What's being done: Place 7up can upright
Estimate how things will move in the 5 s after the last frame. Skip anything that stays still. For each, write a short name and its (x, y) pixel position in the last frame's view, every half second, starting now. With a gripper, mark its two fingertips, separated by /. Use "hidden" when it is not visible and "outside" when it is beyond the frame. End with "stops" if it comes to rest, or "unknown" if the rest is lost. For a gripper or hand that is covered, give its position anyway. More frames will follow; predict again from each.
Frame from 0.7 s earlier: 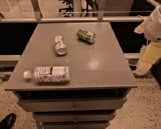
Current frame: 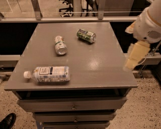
robot gripper with yellow fingers: (126, 69)/(126, 30) (104, 59)/(111, 27) (83, 48)/(97, 23) (71, 44)/(87, 23) (59, 40)/(78, 23) (50, 38)/(72, 24) (45, 41)/(71, 30) (41, 43)/(70, 35) (41, 45)/(71, 36) (44, 46)/(72, 37) (50, 47)/(71, 38)

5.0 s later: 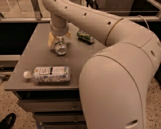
white and green 7up can: (60, 45) (61, 44) (64, 39) (72, 38) (72, 36) (71, 34) (71, 34) (77, 32) (82, 33) (85, 36) (85, 40)
robot gripper with yellow fingers: (50, 47)/(71, 38) (53, 44)/(68, 39) (57, 40)/(69, 35) (63, 38)/(73, 31) (64, 34)/(72, 28) (62, 31)/(69, 26) (62, 32)/(69, 25) (69, 31)/(75, 22) (74, 32)/(80, 23) (78, 35)/(83, 26) (79, 39)/(85, 30)

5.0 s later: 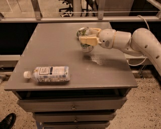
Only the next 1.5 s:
white and green 7up can: (85, 40) (88, 43) (91, 46) (92, 48)
robot gripper with yellow fingers: (79, 39)/(85, 30) (82, 44)/(88, 33) (86, 50)/(92, 36) (88, 53)/(95, 38)

